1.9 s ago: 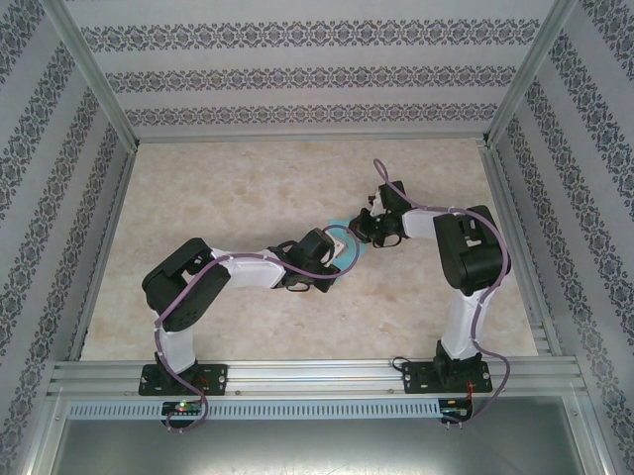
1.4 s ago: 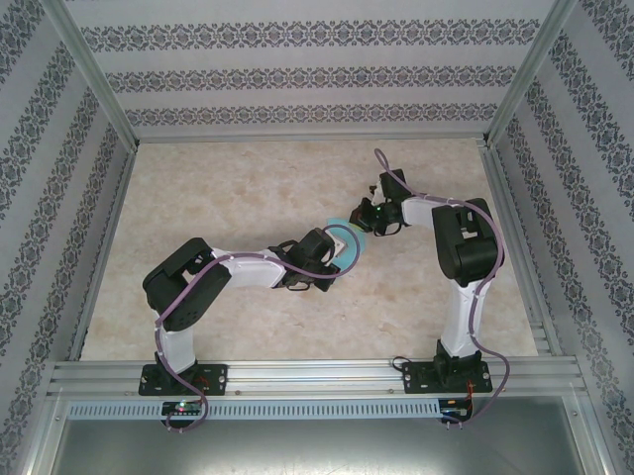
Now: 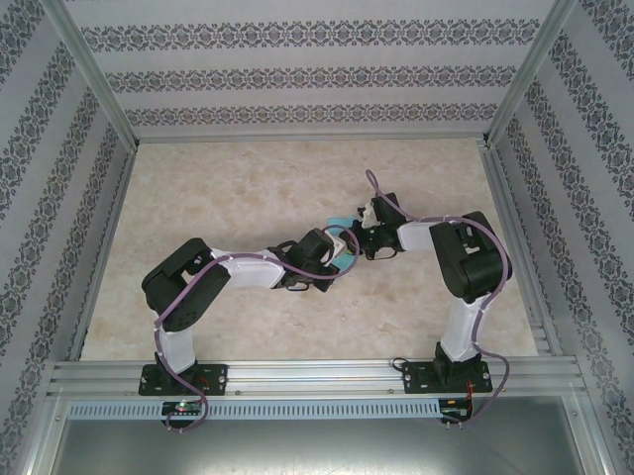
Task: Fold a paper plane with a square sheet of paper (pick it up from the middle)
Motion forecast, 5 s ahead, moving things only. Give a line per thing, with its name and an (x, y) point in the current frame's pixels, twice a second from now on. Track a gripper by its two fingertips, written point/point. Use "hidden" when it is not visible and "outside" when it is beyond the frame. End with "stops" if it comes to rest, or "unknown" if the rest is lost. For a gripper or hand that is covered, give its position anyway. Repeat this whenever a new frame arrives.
robot's left gripper: (330, 274)/(331, 275) (330, 275)/(330, 275) (329, 274)/(330, 275) (329, 275)/(330, 275) (321, 280)/(326, 283) (314, 263)/(326, 268) (320, 268)/(331, 269) (329, 264)/(333, 265) (330, 262)/(331, 262) (330, 254)/(331, 254) (333, 244)/(333, 244)
robot's right gripper: (336, 245)/(336, 245) (336, 240)/(336, 240) (347, 224)/(347, 224) (362, 212)/(364, 214) (346, 230)/(353, 235) (343, 238)/(351, 244) (344, 238)/(352, 244) (343, 239)/(351, 246) (344, 238)/(352, 245) (339, 233)/(346, 241) (335, 224)/(341, 233)

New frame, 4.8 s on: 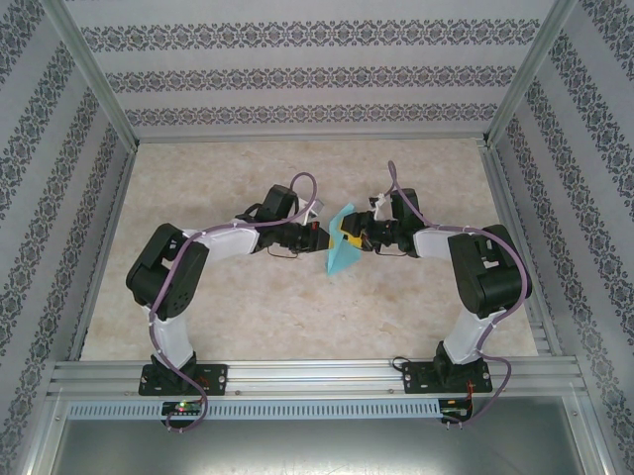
light blue folded paper: (343, 240) (339, 232) (336, 230) (334, 228) (332, 227) (330, 224) (326, 219) (326, 218) (327, 217) (327, 217) (315, 214)
robot's left gripper: (332, 246)/(333, 246) (330, 242)/(331, 242) (327, 238)/(329, 236) (324, 237)/(328, 235) (317, 237)/(325, 234) (300, 240)/(315, 234) (306, 247)/(320, 238) (312, 245)/(322, 238) (317, 240)/(321, 237) (318, 238)/(320, 238) (311, 238)/(312, 237)
robot's right gripper: (337, 228)/(344, 237) (334, 220)/(337, 227) (334, 221)/(335, 223) (331, 219)/(332, 222) (331, 220)/(331, 220) (331, 216)/(331, 216) (328, 212)/(328, 212) (327, 211)/(327, 211) (327, 210)/(327, 210) (326, 210)/(327, 211) (330, 213)/(334, 221)

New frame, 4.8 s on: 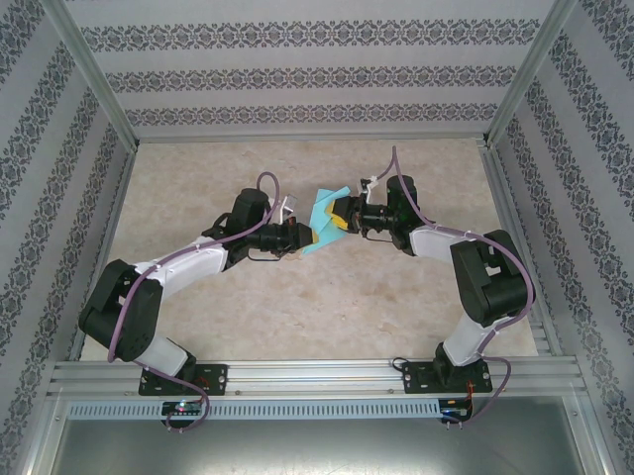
light blue folded paper: (327, 219) (298, 206) (298, 227) (306, 243) (308, 251) stops
robot's left gripper: (317, 240)/(318, 240) (286, 233)/(287, 233) (274, 250)/(275, 251) (293, 264)/(298, 273) (303, 272)/(318, 292) (272, 257)/(296, 267) (249, 254)/(270, 248) (256, 254)/(275, 247) (259, 256)/(277, 248) (274, 263)/(289, 258) (286, 261)/(299, 256)
robot's right gripper: (326, 211)/(328, 216) (342, 213)/(349, 221) (349, 217)/(356, 226) (358, 215)/(366, 224) (359, 216)/(367, 225) (331, 237)/(338, 241) (298, 259)/(302, 260) (301, 266)/(303, 266) (309, 270)/(311, 270) stops

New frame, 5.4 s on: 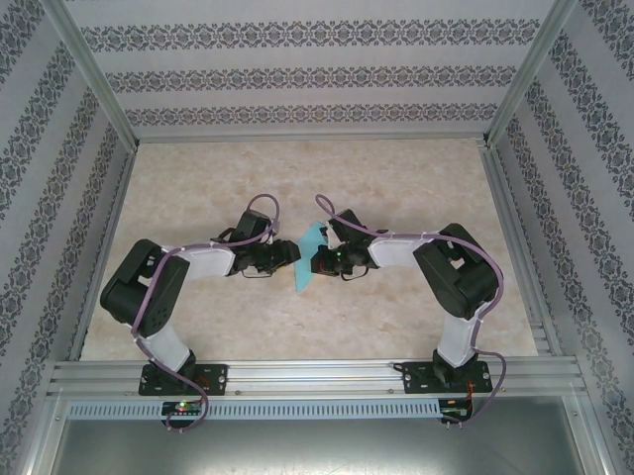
robot's left gripper: (289, 262)/(300, 257) (296, 259)/(305, 254) (300, 255)/(304, 253) (303, 256)/(305, 255) (302, 257)/(304, 257) (301, 259)/(304, 259) (303, 253)/(310, 253) (304, 251)/(309, 251) (295, 256)/(306, 256) (295, 259)/(306, 259) (301, 258)/(305, 258)

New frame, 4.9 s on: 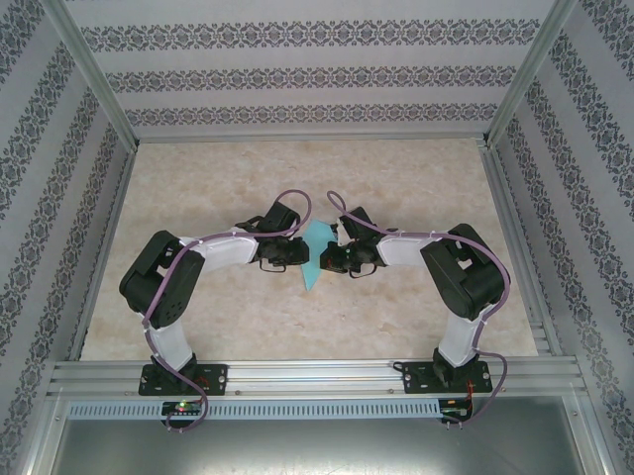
robot's left gripper: (299, 258)/(306, 258) (303, 259)/(305, 259) (313, 258)/(314, 258) (316, 261)/(317, 261) (319, 261)/(320, 260) (321, 260)/(322, 260) (321, 260)/(322, 260) (322, 258)/(323, 258) (323, 258)/(325, 257) (323, 257)/(324, 257) (319, 255)/(320, 255)
robot's right gripper: (322, 266)/(322, 266) (322, 266)/(322, 266) (322, 266)/(322, 266) (321, 266)/(321, 266) (323, 265)/(323, 265) (327, 261)/(327, 261) (333, 254)/(333, 254) (332, 254)/(332, 254) stops

